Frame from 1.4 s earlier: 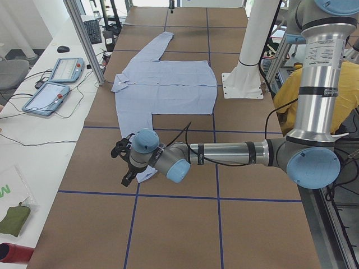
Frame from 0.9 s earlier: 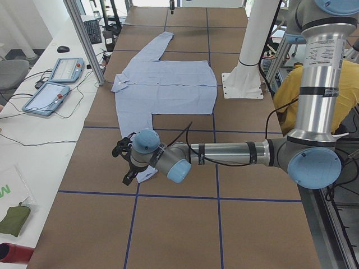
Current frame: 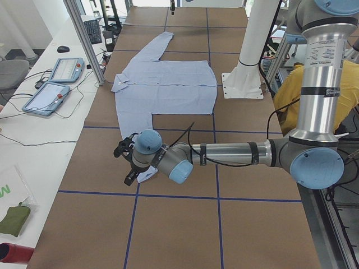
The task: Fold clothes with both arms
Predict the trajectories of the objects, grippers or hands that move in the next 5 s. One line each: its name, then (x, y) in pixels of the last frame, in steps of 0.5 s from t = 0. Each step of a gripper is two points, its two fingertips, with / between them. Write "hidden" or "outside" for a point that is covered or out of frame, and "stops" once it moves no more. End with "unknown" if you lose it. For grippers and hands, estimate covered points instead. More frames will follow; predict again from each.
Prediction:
robot's right gripper: (173, 16)/(172, 12) (171, 20)/(173, 16) (167, 28)/(172, 26) (168, 33)/(174, 31) (170, 35)/(174, 33) (171, 36)/(174, 34) (171, 36)/(174, 34) (172, 35)/(172, 35) (166, 35)/(166, 35) (154, 48)/(154, 48) (148, 62)/(148, 62)

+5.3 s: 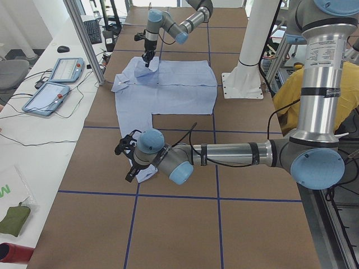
robot's left gripper: (131, 176)/(143, 161) (131, 176)/(143, 161) (132, 177)/(143, 161) (137, 166)/(144, 150) (147, 165)/(148, 148) (153, 170)/(152, 153) (152, 178)/(151, 164) (146, 177)/(145, 163) (147, 177)/(147, 166) (148, 174)/(147, 167) (138, 151)/(138, 151)
robot's right gripper: (147, 70)/(147, 70) (148, 80)/(148, 80) (149, 84)/(151, 83) (148, 84)/(155, 82) (145, 75)/(153, 74) (144, 62)/(152, 62) stops

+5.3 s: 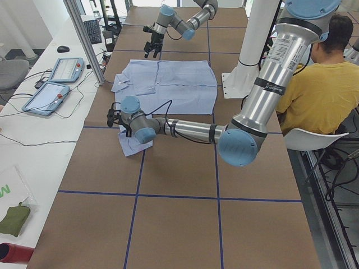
light blue shirt: (159, 95) (161, 91) (163, 88) stops
robot's left gripper: (129, 125)/(129, 125) (139, 90)/(139, 90) (153, 64)/(153, 64) (157, 57)/(157, 57) (158, 57)/(157, 51) (164, 58)/(161, 46) (170, 70)/(167, 57) (170, 77)/(168, 64) stops
robot's right gripper: (146, 57)/(154, 57) (146, 40)/(153, 40) (149, 29)/(156, 29) (151, 28)/(158, 27) (151, 28)/(158, 28) (159, 40)/(166, 39) (182, 55)/(189, 53) (196, 63)/(202, 60) (198, 63)/(204, 60) (200, 63)/(206, 60) (202, 64)/(207, 61)

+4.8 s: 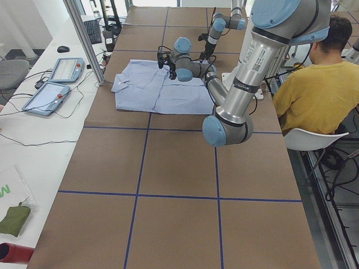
robot's left gripper: (170, 78)/(168, 65) (170, 78)/(168, 65) (170, 78)/(168, 65) (178, 83)/(174, 71) (197, 100)/(192, 89) (207, 111)/(203, 101) (209, 114)/(206, 105) (210, 115)/(206, 107) (210, 116)/(207, 109) (210, 115)/(208, 112) (209, 112)/(209, 111)

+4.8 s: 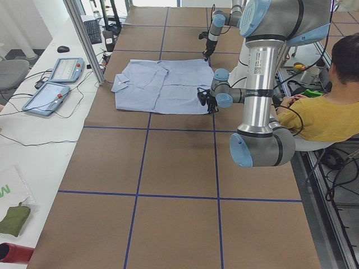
light blue shirt: (164, 87) (164, 85) (164, 84) (160, 84) (156, 83) (153, 83) (150, 83) (148, 84) stops
robot's left gripper: (210, 114)/(208, 111) (210, 111)/(210, 111) (214, 100)/(213, 100) (209, 87)/(209, 86) (188, 77)/(188, 77) (177, 79)/(177, 79) (160, 83)/(160, 82) (151, 86)/(151, 86) (141, 93)/(141, 93) (134, 98)/(134, 98) (129, 103)/(129, 103)
robot's right gripper: (206, 61)/(206, 61) (206, 61)/(206, 61) (205, 57)/(205, 57) (198, 47)/(199, 47) (185, 38)/(186, 38) (174, 35)/(174, 35) (161, 36)/(161, 36) (153, 39)/(153, 39) (146, 47)/(146, 47) (140, 51)/(141, 51) (138, 54)/(138, 54)

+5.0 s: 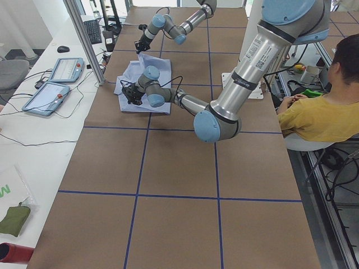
light blue shirt: (146, 86) (146, 86) (145, 87) (145, 87) (145, 87) (145, 87) (145, 87) (145, 87) (145, 87) (146, 87) (157, 84)
robot's left gripper: (129, 103)/(129, 103) (124, 108)/(123, 106) (122, 109)/(120, 106) (121, 103)/(119, 99) (125, 99)/(123, 94) (125, 99)/(123, 95) (125, 99)/(123, 95) (125, 99)/(123, 95) (125, 99)/(123, 95) (125, 98)/(123, 94) (127, 95)/(125, 90)
robot's right gripper: (137, 54)/(138, 54) (135, 57)/(135, 57) (133, 56)/(136, 56) (135, 53)/(138, 54) (153, 56)/(158, 57) (163, 59)/(168, 60) (165, 60)/(170, 61) (166, 61)/(171, 61) (167, 62)/(171, 62) (170, 61)/(170, 61) (189, 60)/(189, 60)

